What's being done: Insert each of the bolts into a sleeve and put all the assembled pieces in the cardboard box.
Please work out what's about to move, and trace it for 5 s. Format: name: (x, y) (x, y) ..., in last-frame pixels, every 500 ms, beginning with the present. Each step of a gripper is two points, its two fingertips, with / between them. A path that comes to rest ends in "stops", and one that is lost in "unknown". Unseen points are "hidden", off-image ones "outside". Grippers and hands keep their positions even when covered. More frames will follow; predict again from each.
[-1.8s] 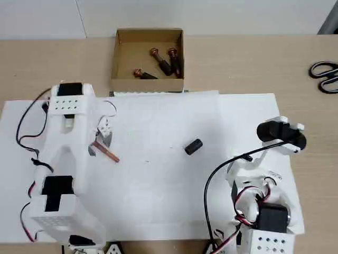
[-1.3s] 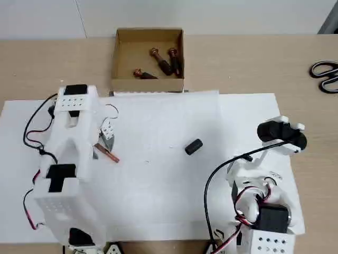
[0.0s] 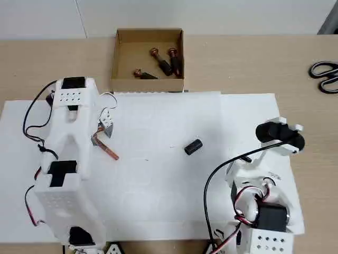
copper bolt: (105, 148) (105, 148) (105, 148) (105, 150) (108, 140) (107, 115) (85, 117) (95, 123) (128, 135) (138, 138) (140, 140)
black sleeve: (245, 160) (245, 160) (245, 160) (245, 160) (243, 159) (240, 159) (238, 167) hidden hidden hidden hidden
left gripper: (95, 146)/(110, 138) (96, 146)/(110, 139) (92, 146)/(106, 138) (96, 149)/(104, 144) (99, 137)/(107, 134) (101, 111)/(109, 108) (81, 115)/(91, 112) (86, 120)/(97, 115) (120, 129)/(131, 125) (130, 133)/(141, 129) (133, 135)/(144, 131)
right gripper: (236, 159)/(247, 164) (236, 159)/(247, 164) (236, 159)/(247, 164) (236, 159)/(247, 164) (234, 158)/(246, 163) (230, 156)/(244, 159) (229, 159)/(244, 160) (192, 150)/(206, 145) (167, 153)/(178, 145) (160, 157)/(171, 149) (156, 161)/(167, 153)

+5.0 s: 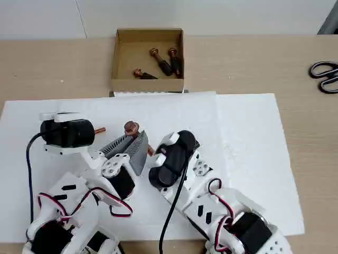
copper bolt: (140, 140) (140, 142) (144, 148) (152, 156) hidden hidden hidden hidden hidden hidden (155, 53)
black sleeve: hidden hidden hidden hidden hidden hidden hidden hidden (167, 50) hidden (145, 63)
left gripper: (133, 135)/(144, 131) (132, 138)/(143, 133) (137, 143)/(147, 140) (144, 150)/(154, 149) (148, 153)/(157, 151) (116, 140)/(124, 140) (92, 154)/(98, 153) (95, 159)/(101, 158) (97, 161)/(103, 161) stops
right gripper: (156, 161)/(167, 153) (155, 162)/(167, 154) (155, 162)/(166, 154) (154, 162)/(165, 154) (156, 162)/(167, 154) (161, 155)/(172, 147) (188, 129)/(201, 124) (171, 80)/(183, 76) (156, 48)/(167, 45) (152, 48)/(167, 43) (154, 54)/(173, 49)

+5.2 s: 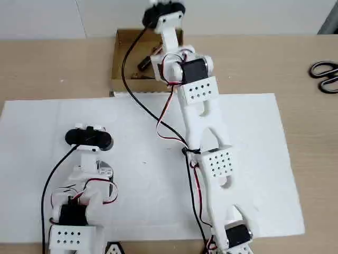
black sleeve: (191, 148) (191, 148) (191, 148) (191, 148) (191, 148) (191, 148) (191, 148) (190, 148) (189, 147) (188, 143) (201, 149)
left gripper: (97, 161)/(103, 161) (97, 161)/(103, 161) (97, 161)/(103, 161) (97, 161)/(103, 161) (97, 161)/(103, 161) (97, 161)/(103, 161) (97, 161)/(103, 161) (97, 161)/(103, 161) (97, 161)/(103, 161) (96, 160)/(102, 160) (91, 147)/(98, 147)
right gripper: (155, 58)/(175, 53) (157, 62)/(176, 59) (177, 104)/(196, 106) (179, 135)/(200, 141) (178, 138)/(198, 145) (177, 140)/(197, 148) (178, 143)/(196, 150) (180, 146)/(195, 152) (180, 143)/(194, 150) (180, 139)/(194, 146) (193, 144)/(206, 152)

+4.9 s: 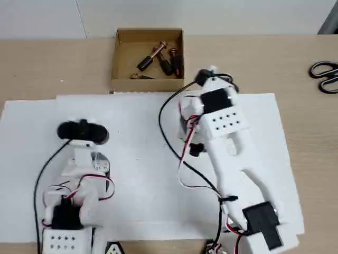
copper bolt: hidden hidden hidden (84, 130) (84, 130) (84, 130) (84, 130) (84, 131) (84, 132) (80, 119) (80, 83)
black sleeve: (198, 148) (213, 154) (226, 157) (234, 158) (234, 158) (234, 158) (234, 160) (233, 162) (233, 162) (234, 155) (233, 144)
left gripper: (93, 153)/(99, 153) (84, 125)/(93, 125) (75, 133)/(85, 123) (72, 139)/(80, 123) (77, 141)/(82, 125) (77, 141)/(80, 126) (76, 140)/(79, 125) (77, 139)/(79, 126) (77, 137)/(79, 129) (73, 122)/(76, 114) (72, 83)/(78, 77)
right gripper: (190, 143)/(203, 151) (206, 149)/(219, 157) (220, 151)/(232, 160) (228, 152)/(240, 161) (228, 152)/(240, 161) (228, 152)/(240, 161) (228, 154)/(240, 163) (228, 157)/(240, 165) (228, 157)/(240, 165) (227, 150)/(239, 158) (224, 142)/(238, 147)

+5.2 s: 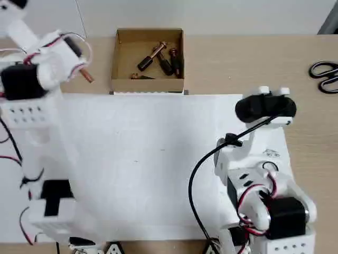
copper bolt: (80, 69) (105, 67) (126, 115) (126, 139) (130, 149) (141, 154) (142, 153) (143, 153) (144, 153) (144, 157) (147, 160)
black sleeve: (233, 140) (233, 150) hidden hidden (156, 173) hidden hidden hidden hidden hidden hidden
left gripper: (72, 68)/(79, 62) (101, 63)/(112, 61) (120, 109)/(132, 107) (118, 132)/(130, 127) (122, 143)/(134, 139) (133, 148)/(145, 143) (134, 146)/(146, 142) (135, 146)/(147, 141) (137, 145)/(148, 142) (137, 150)/(149, 147) (132, 152)/(147, 150)
right gripper: (222, 139)/(238, 142) (214, 158)/(230, 156) (192, 170)/(206, 164) (168, 172)/(180, 164) (150, 176)/(161, 166) (149, 174)/(160, 165) (149, 174)/(160, 165) (149, 173)/(159, 164) (148, 173)/(159, 164) (147, 168)/(155, 158) (147, 164)/(155, 154)

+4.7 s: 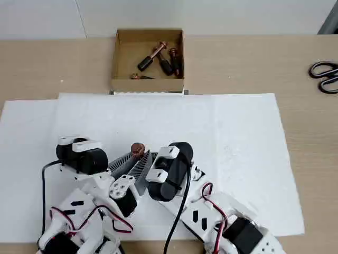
copper bolt: (144, 160) (149, 161) (155, 161) (177, 146) (190, 116) (174, 62) hidden (157, 57) hidden hidden (158, 61)
black sleeve: hidden hidden hidden hidden (192, 123) (175, 67) (159, 44) hidden hidden hidden (157, 71)
left gripper: (137, 153)/(149, 150) (128, 150)/(146, 150) (118, 147)/(143, 150) (104, 152)/(119, 153) (97, 156)/(103, 156) stops
right gripper: (146, 165)/(153, 155) (148, 164)/(156, 153) (151, 162)/(159, 151) (169, 144)/(181, 138) (180, 115)/(193, 112) (166, 66)/(179, 62) (152, 45)/(163, 42) (148, 55)/(164, 50) (149, 60)/(168, 55) (150, 60)/(170, 55) (163, 46)/(184, 41)

